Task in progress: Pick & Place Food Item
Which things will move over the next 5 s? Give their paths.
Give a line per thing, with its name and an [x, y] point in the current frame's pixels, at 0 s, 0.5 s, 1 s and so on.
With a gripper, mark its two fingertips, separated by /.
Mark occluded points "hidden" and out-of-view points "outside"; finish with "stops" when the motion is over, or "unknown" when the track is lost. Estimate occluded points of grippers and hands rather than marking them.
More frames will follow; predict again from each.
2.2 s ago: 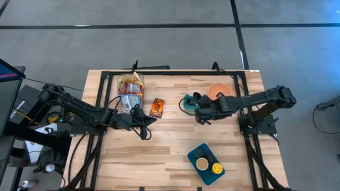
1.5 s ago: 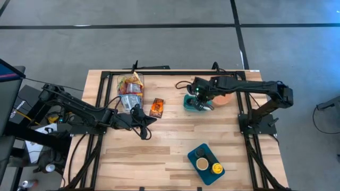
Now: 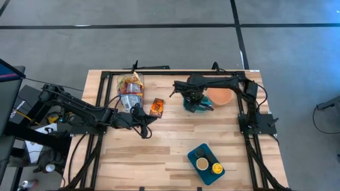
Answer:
robot's left gripper: [157, 118]/[157, 118] [157, 118]/[157, 118] [157, 118]/[157, 118] [157, 118]/[157, 118] [157, 118]/[157, 118] [157, 118]/[157, 118] [157, 118]/[157, 118] [156, 119]/[156, 119] [157, 118]/[157, 118] [161, 110]/[161, 110] [159, 100]/[159, 100]
robot's right gripper: [198, 103]/[199, 103] [200, 103]/[200, 103] [200, 104]/[200, 104] [200, 106]/[200, 105] [199, 106]/[200, 105] [200, 106]/[201, 104] [196, 97]/[197, 95] [192, 93]/[193, 90] [189, 101]/[190, 99] [189, 104]/[190, 102] [189, 104]/[189, 102]

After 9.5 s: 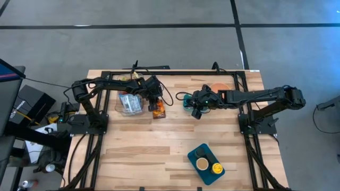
orange snack packet: [158, 109] [160, 107] [162, 106] [167, 101] [172, 98] [176, 96] [180, 94] [184, 93] stops
robot's left gripper: [158, 100]/[159, 102] [159, 101]/[159, 101] [160, 99]/[160, 99] [164, 93]/[164, 93] [169, 93]/[169, 93] [171, 87]/[171, 87] [173, 84]/[173, 84] [175, 87]/[175, 87] stops
robot's right gripper: [190, 102]/[191, 100] [190, 102]/[191, 100] [190, 102]/[191, 100] [190, 102]/[192, 100] [190, 105]/[192, 103] [195, 105]/[196, 103] [197, 100]/[198, 99] [195, 101]/[196, 100] [195, 101]/[196, 100] [195, 103]/[197, 100] [191, 102]/[194, 99]

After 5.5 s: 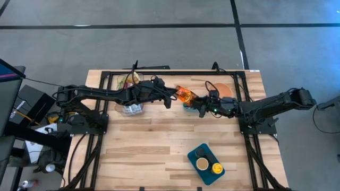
orange snack packet: [186, 95] [186, 96] [191, 99] [196, 103] [201, 108] [205, 120] [208, 135] [216, 154] [221, 170] [217, 178] [212, 179]
robot's left gripper: [177, 90]/[177, 90] [177, 90]/[177, 90] [176, 90]/[177, 91] [174, 88]/[176, 93] [174, 95]/[175, 100] [174, 100]/[176, 104] stops
robot's right gripper: [190, 100]/[192, 98] [191, 99]/[191, 99] [192, 97]/[192, 97] [193, 100]/[193, 100] [199, 105]/[199, 105] [203, 118]/[203, 118] [209, 134]/[209, 134] [218, 151]/[218, 151] [224, 171]/[224, 171] [220, 179]/[220, 179] [216, 183]/[216, 183]

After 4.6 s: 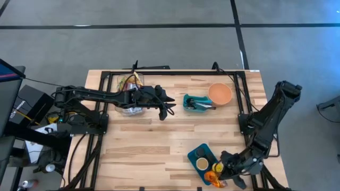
orange snack packet: [216, 179] [211, 179] [209, 178] [212, 177] [214, 175] [213, 174] [212, 174] stops
robot's right gripper: [219, 180]/[219, 180] [215, 182]/[215, 182] [213, 180]/[213, 180] [215, 179]/[215, 179] [216, 175]/[216, 175] [214, 174]/[214, 174] [212, 174]/[212, 174] [212, 175]/[213, 173] [212, 176]/[213, 173] [215, 170]/[215, 167] [206, 155]/[206, 152]

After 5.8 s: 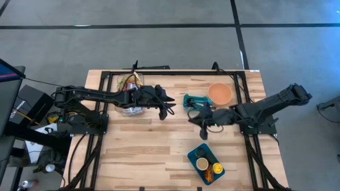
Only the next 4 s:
robot's left gripper: [175, 100]/[176, 104] [172, 89]/[173, 92] [166, 77]/[167, 78] [161, 70]/[161, 70] [155, 63]/[155, 64] [145, 63]/[145, 63] [137, 66]/[137, 67] [134, 69]/[134, 70] [124, 78]/[125, 79]
robot's right gripper: [189, 121]/[189, 121] [189, 98]/[189, 98] [193, 85]/[193, 85] [197, 78]/[197, 78] [198, 78]/[198, 78] [202, 75]/[202, 75] [214, 80]/[214, 80] [223, 85]/[223, 85] [226, 89]/[226, 89]

